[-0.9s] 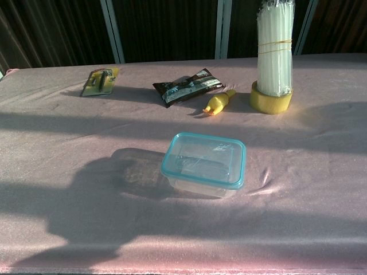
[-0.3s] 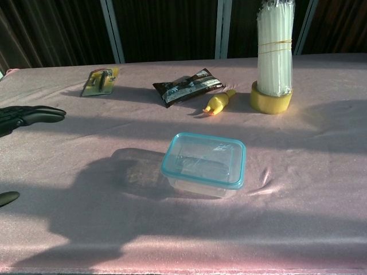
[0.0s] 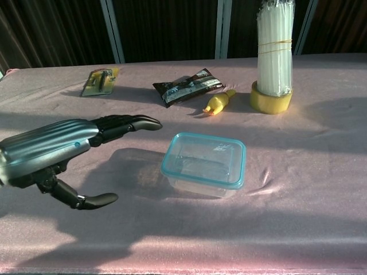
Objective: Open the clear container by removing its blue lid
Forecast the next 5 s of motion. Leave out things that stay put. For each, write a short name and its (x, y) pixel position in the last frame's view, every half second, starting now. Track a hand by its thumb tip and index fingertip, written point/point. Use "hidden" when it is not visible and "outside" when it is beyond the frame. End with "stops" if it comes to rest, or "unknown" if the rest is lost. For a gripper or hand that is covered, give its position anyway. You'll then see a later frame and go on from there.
blue plastic lid: (205, 160) (205, 160) (205, 160) (206, 159) (216, 166) (228, 171) (234, 174) (235, 175) (234, 174) (233, 173) (231, 171)
clear plastic container: (204, 167) (204, 167) (204, 167) (206, 165) (215, 173) (226, 178) (233, 181) (233, 182) (233, 181) (231, 180) (230, 178)
left robot hand: (118, 197)/(161, 127) (179, 193)/(217, 135) (189, 188)/(223, 135) (192, 186)/(223, 135) (202, 193)/(231, 138) (213, 199)/(241, 139) (219, 202)/(248, 142) (220, 203)/(249, 145) (219, 203)/(248, 145) (217, 204)/(246, 146) (215, 204)/(244, 147)
right robot hand: outside outside outside outside outside (351, 186)/(311, 141) (291, 209)/(265, 176) (273, 212)/(254, 186) (269, 211)/(252, 186) (267, 208)/(251, 182) (267, 201)/(252, 174)

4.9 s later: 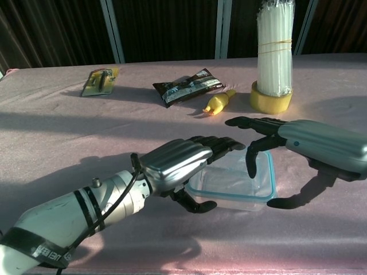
blue plastic lid: (232, 171) (231, 170) (229, 167) (226, 165) (224, 164) (223, 163) (224, 162) (228, 152) (241, 127) (274, 114) (288, 122)
clear plastic container: (231, 179) (229, 178) (229, 176) (227, 175) (225, 175) (224, 174) (224, 176) (224, 178) (224, 181) stops
left robot hand: (216, 204)/(244, 147) (213, 205)/(242, 148) (210, 205)/(240, 148) (206, 205)/(237, 148) (205, 204)/(237, 148) (204, 204)/(237, 148) (205, 205)/(239, 148) (207, 203)/(245, 143) (205, 189)/(245, 124) (169, 164)/(203, 99) (116, 155)/(143, 91)
right robot hand: (268, 203)/(252, 177) (265, 196)/(250, 167) (268, 183)/(252, 154) (263, 170)/(247, 140) (258, 164)/(245, 138) (252, 163)/(247, 144) (247, 165)/(255, 155) (250, 155)/(261, 148) (265, 133)/(275, 126) (296, 117)/(304, 111) (308, 128)/(293, 109)

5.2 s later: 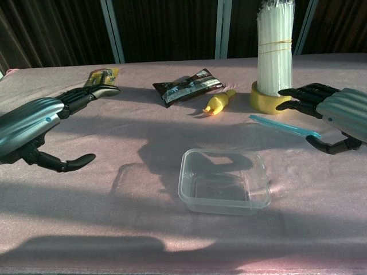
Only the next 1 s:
blue plastic lid: (286, 126) (286, 149) (286, 149)
left robot hand: (95, 155)/(119, 91) (18, 160)/(43, 95) outside
right robot hand: (307, 137)/(277, 108) (366, 158)/(321, 112) outside

